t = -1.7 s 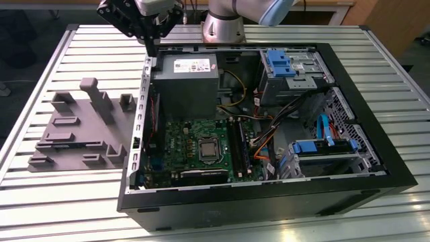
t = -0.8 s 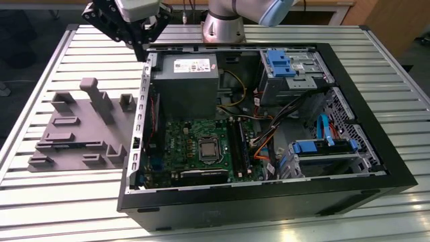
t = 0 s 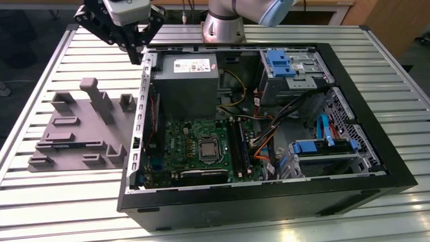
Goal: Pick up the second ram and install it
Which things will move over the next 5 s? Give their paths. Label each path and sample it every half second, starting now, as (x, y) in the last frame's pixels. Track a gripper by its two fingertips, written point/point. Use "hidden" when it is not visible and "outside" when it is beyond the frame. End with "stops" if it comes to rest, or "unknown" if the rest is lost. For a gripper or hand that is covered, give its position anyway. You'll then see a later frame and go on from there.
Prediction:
gripper: (140, 73)/(139, 73) (136, 74)/(135, 74) (130, 75)/(130, 75) (125, 75)/(124, 75) (119, 76)/(118, 76) (113, 77)/(112, 77) (107, 77)/(107, 77) (102, 78)/(102, 78) (96, 79)/(96, 79) stops

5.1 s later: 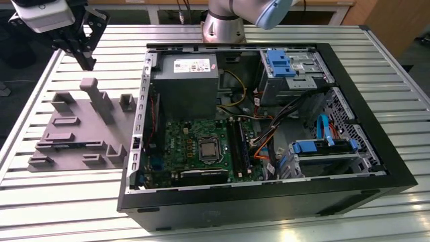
gripper: (93, 79)/(93, 79) (92, 79)/(92, 79) (89, 80)/(88, 80) (82, 80)/(82, 80) (67, 81)/(67, 81) (53, 82)/(53, 82) (40, 83)/(39, 83) (33, 84)/(33, 84) stops

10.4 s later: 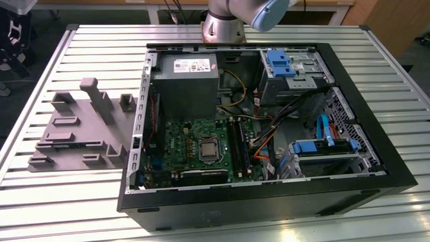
gripper: (29, 88)/(29, 89) (29, 89)/(29, 89) (29, 90)/(29, 90) (29, 90)/(29, 91) (29, 91)/(29, 91) (29, 92)/(29, 92) (29, 93)/(29, 93) (27, 95)/(27, 95) (27, 102)/(27, 103) (32, 103)/(26, 114) (34, 106)/(28, 118)

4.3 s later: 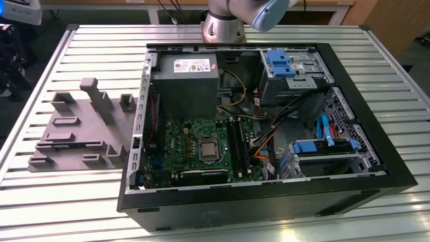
gripper: (30, 102)/(26, 111) (33, 105)/(27, 117) (34, 106)/(28, 118) stops

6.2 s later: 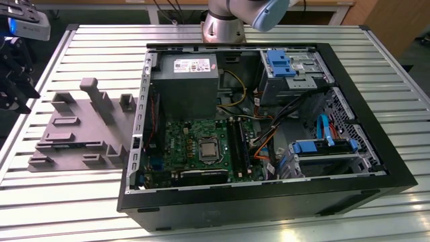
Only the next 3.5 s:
gripper: (39, 109)/(31, 124) (40, 110)/(33, 125) (41, 111)/(34, 126) (42, 113)/(35, 127) (43, 116)/(37, 127) (43, 117)/(38, 127) (43, 117)/(38, 128) (45, 120)/(40, 130)

